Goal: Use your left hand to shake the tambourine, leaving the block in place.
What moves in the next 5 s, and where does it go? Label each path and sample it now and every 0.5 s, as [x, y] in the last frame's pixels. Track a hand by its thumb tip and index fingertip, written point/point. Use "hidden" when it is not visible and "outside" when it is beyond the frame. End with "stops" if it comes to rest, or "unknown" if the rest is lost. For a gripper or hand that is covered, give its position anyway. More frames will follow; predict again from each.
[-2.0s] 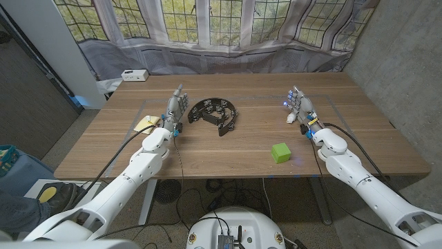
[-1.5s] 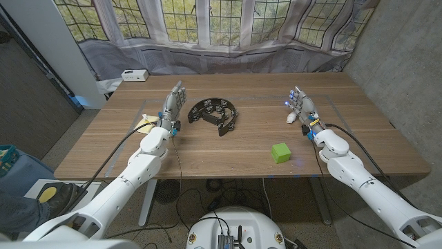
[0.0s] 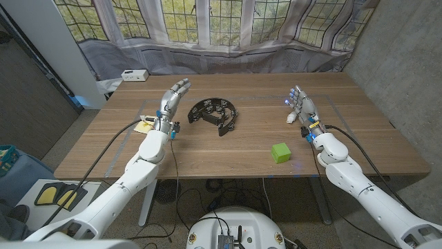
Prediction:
left robot hand: [190, 84]/[186, 79] [195, 87]/[189, 77] [199, 91]/[192, 77] [202, 94]/[195, 78] [202, 98]/[197, 80] [202, 102]/[200, 84] [202, 106]/[204, 89] [202, 110]/[209, 93] [204, 112]/[213, 98] [206, 115]/[218, 104] [208, 118]/[220, 110]

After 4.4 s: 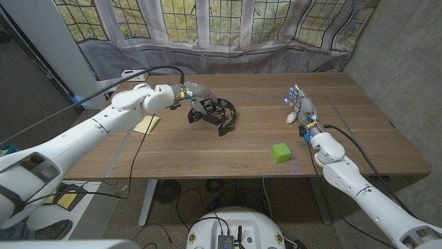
left robot hand: [206, 114]/[217, 102] [208, 117]/[220, 109] [209, 120]/[221, 112] [209, 123]/[222, 114] [210, 124]/[222, 115] [212, 124]/[221, 115] [211, 124]/[219, 115] stops

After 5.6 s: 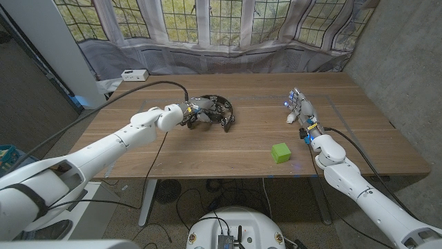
black half-moon tambourine: [210, 112] [210, 105] [210, 96] [213, 86] [219, 76] [198, 70] [178, 64] [154, 65] [125, 77] [144, 61] [162, 44]
left robot hand: [211, 121]/[215, 113] [210, 115]/[215, 106] [210, 107]/[216, 98] [212, 97]/[218, 88] [220, 89]/[224, 78] [202, 80]/[200, 70] [183, 72]/[175, 62] [161, 69]/[148, 63] [132, 75]/[117, 80] [152, 66]/[139, 62] [171, 57]/[161, 44]
right robot hand: [296, 89]/[291, 93] [298, 86]/[293, 91] [300, 86]/[295, 91] [303, 85]/[297, 90] [307, 84]/[300, 89] [305, 84]/[298, 89] [302, 83]/[295, 89] [302, 84]/[295, 89] [303, 85]/[296, 91] [306, 87]/[299, 93] [309, 89]/[302, 95]

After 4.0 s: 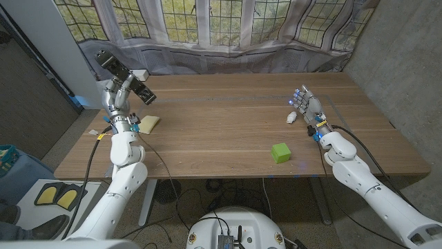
black half-moon tambourine: [125, 77] [144, 61] [162, 44] [209, 38] [227, 60] [227, 64] [227, 68] [198, 70] [163, 71] [128, 72] [132, 70]
left robot hand: [132, 75]/[117, 80] [152, 66]/[139, 62] [171, 57]/[161, 44] [211, 57]/[211, 43] [225, 70]/[231, 58] [226, 76]/[229, 62] [227, 81]/[226, 66] [200, 79]/[195, 70] [166, 74]/[158, 74] [132, 70]/[120, 77] [137, 69]/[125, 75]
right robot hand: [303, 85]/[296, 91] [306, 87]/[299, 93] [309, 89]/[302, 95] [309, 90]/[302, 95] [308, 91]/[301, 96] [307, 92]/[300, 97] [305, 93]/[299, 98] [304, 94]/[298, 99] stops

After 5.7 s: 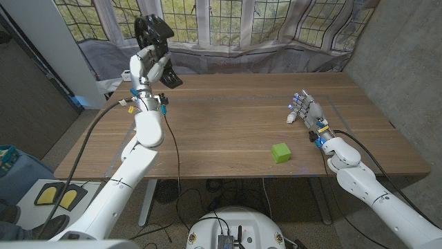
black half-moon tambourine: [157, 50] [193, 52] [217, 68] [215, 79] [213, 89] [210, 98] [207, 106] [204, 114] [201, 121] [198, 128] [194, 136]
left robot hand: [168, 56]/[154, 48] [198, 67]/[194, 53] [218, 84]/[220, 71] [215, 93]/[218, 81] [212, 102]/[216, 91] [210, 111]/[214, 99] [207, 118]/[211, 107] [204, 126]/[208, 114] [200, 134]/[204, 122] [196, 141]/[201, 130] [195, 148]/[199, 137]

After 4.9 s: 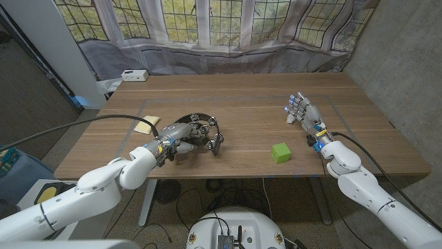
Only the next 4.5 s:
black half-moon tambourine: [195, 135] [193, 140] [195, 144] [196, 146] [195, 145] stops
left robot hand: [195, 147]/[199, 136] [194, 152]/[198, 140] [195, 155]/[199, 143] [195, 157]/[199, 145] [195, 155]/[198, 144] [195, 157]/[200, 144] [196, 155]/[202, 141] [196, 153]/[204, 139] [195, 149]/[204, 133] [194, 145]/[203, 129]

